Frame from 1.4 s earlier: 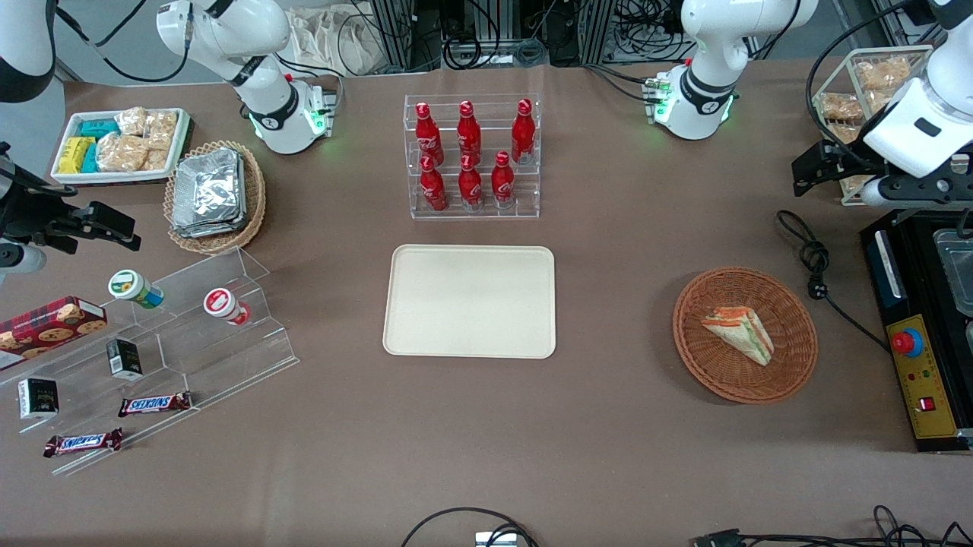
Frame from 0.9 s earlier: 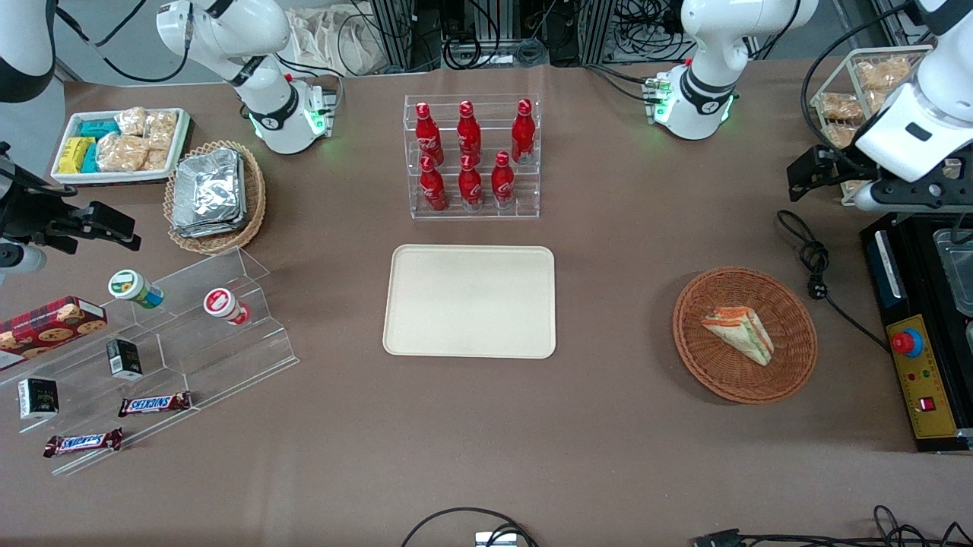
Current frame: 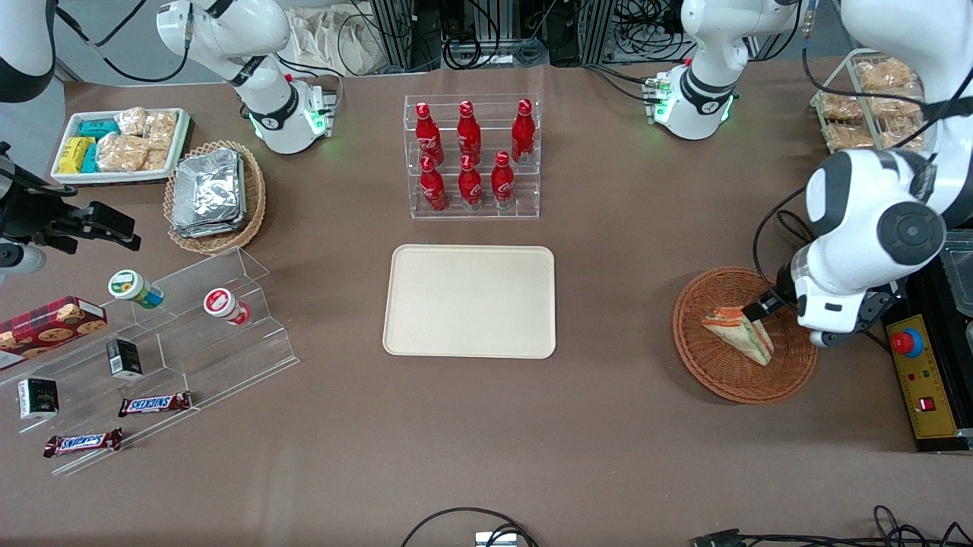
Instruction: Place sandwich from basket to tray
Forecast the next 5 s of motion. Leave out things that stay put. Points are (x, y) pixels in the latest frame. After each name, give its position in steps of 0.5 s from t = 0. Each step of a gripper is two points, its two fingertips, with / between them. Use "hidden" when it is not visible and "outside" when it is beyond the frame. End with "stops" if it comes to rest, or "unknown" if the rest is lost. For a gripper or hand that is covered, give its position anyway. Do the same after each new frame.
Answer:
wrapped triangular sandwich: (739, 333) (739, 333) (740, 332) (744, 330) (762, 329) (716, 323) (607, 314) (541, 308) (529, 307) stops
gripper: (750, 311)/(786, 284) (735, 325)/(767, 299) (731, 330)/(757, 309) (739, 325)/(746, 319) (772, 319)/(780, 317) (715, 296)/(724, 297) (564, 271)/(572, 272) (533, 295)/(539, 296) (528, 293)/(535, 294) (516, 291)/(547, 294) (512, 299)/(557, 301)

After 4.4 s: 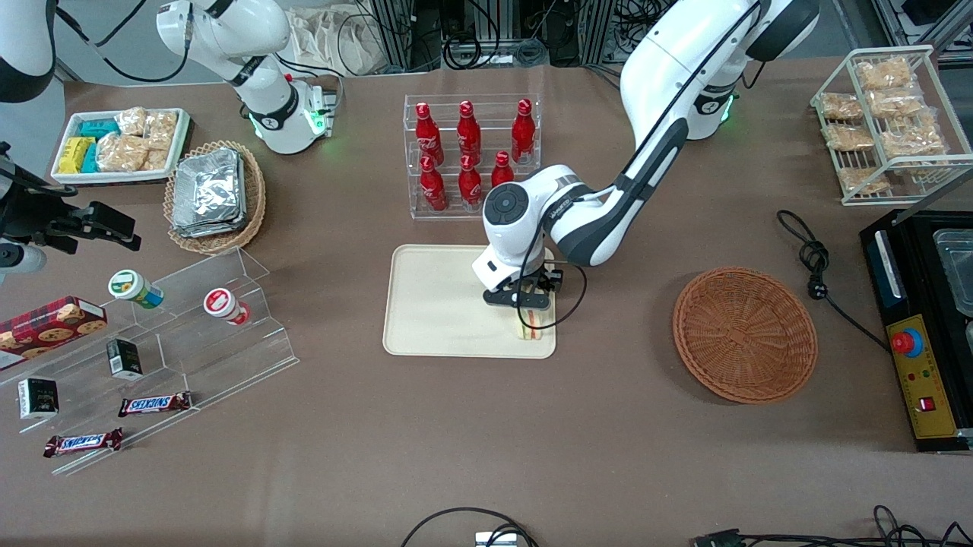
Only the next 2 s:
gripper: (518, 292)/(546, 294) (511, 298)/(554, 301) (603, 317)/(655, 321) (747, 288)/(804, 292) (786, 217)/(849, 219)

